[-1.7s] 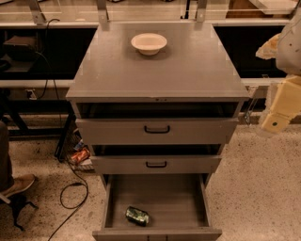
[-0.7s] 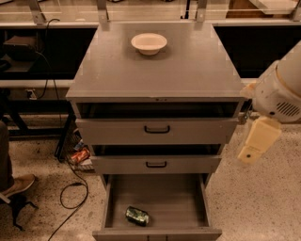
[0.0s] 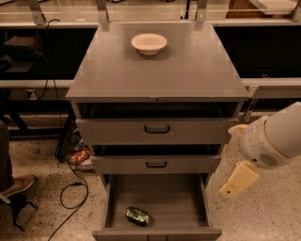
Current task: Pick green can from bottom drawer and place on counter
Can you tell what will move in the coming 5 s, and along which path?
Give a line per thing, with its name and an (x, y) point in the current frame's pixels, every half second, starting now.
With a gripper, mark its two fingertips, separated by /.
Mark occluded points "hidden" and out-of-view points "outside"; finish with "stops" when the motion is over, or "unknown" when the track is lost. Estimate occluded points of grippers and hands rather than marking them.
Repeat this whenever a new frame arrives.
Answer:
robot gripper: (228, 131)/(223, 197) (228, 131)/(223, 196) (219, 151)/(207, 211) (204, 177)/(185, 229) (184, 198)/(161, 239) (181, 195)/(160, 234) (177, 191)/(156, 224) (172, 188)/(152, 217) (170, 191)/(150, 218) (167, 191)/(146, 219) (164, 192)/(143, 219)

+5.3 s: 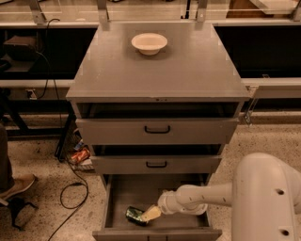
green can: (137, 216) (137, 216) (137, 216) (137, 216) (137, 216) (140, 214) (142, 213) (144, 209) (146, 206) (151, 204) (157, 203)
robot gripper: (161, 192)/(141, 219) (157, 192)/(137, 220) (152, 192)/(133, 221) (148, 193)/(129, 221) (144, 195)/(128, 221) (139, 201)/(130, 217) (140, 202)/(132, 216) (142, 198)/(135, 213) (143, 194)/(137, 211) (149, 193)/(142, 210) (154, 191)/(147, 209)

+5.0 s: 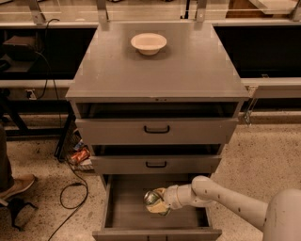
green can: (157, 203) (168, 198) (181, 192) (190, 182) (200, 172) (210, 160) (220, 143) (223, 137) (235, 120) (239, 103) (228, 88)
robot gripper: (154, 191)/(147, 209) (164, 186)/(158, 204) (177, 180)/(171, 201) (187, 170)/(180, 191) (197, 160)/(190, 182) (207, 147)/(199, 170) (215, 129)/(208, 154) (218, 122)/(212, 149) (228, 104)/(223, 133) (231, 88)/(228, 117) (218, 75)/(221, 102)

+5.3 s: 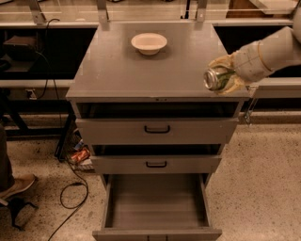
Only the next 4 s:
green can: (221, 78) (209, 70) (199, 67) (190, 66) (184, 66) (183, 70) (191, 71) (189, 69) (191, 70)
robot gripper: (209, 66)/(216, 93) (196, 61)/(209, 85) (186, 60)/(202, 81) (178, 60)/(196, 80) (172, 60)/(189, 79) (169, 64)/(187, 82) (162, 56)/(198, 88) (171, 41)/(204, 84) (190, 29)/(215, 79)

